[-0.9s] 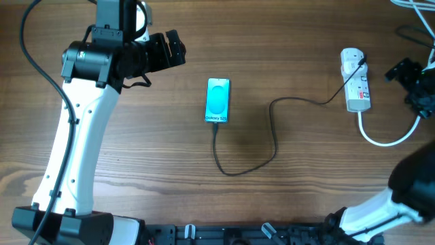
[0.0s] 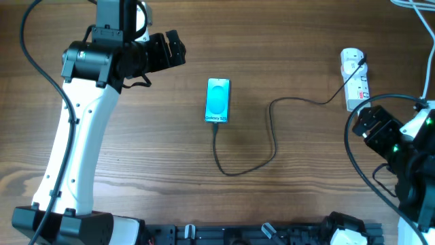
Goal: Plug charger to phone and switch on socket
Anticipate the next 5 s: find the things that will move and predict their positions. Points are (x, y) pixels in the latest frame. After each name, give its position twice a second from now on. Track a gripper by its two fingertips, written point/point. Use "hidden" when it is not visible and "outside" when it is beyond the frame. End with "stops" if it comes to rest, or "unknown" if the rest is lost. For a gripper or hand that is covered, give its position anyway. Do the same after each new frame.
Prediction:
robot's left gripper: (149, 60)/(184, 50) (149, 60)/(184, 50) (149, 60)/(184, 50) (149, 60)/(184, 50) (149, 60)/(184, 50) (149, 60)/(184, 50) (149, 60)/(184, 50) (142, 67)/(178, 57) (128, 89)/(165, 84) (118, 121)/(154, 124) (121, 122)/(157, 128)
robot's right gripper: (363, 111)/(396, 135) (355, 113)/(390, 134) (340, 126)/(384, 126) (311, 124)/(347, 117) (308, 127)/(345, 123) (311, 126)/(349, 123) stops

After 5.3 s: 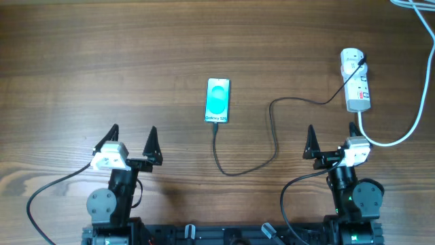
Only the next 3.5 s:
robot's left gripper: (117, 125)/(153, 127) (109, 130)/(147, 130) stops

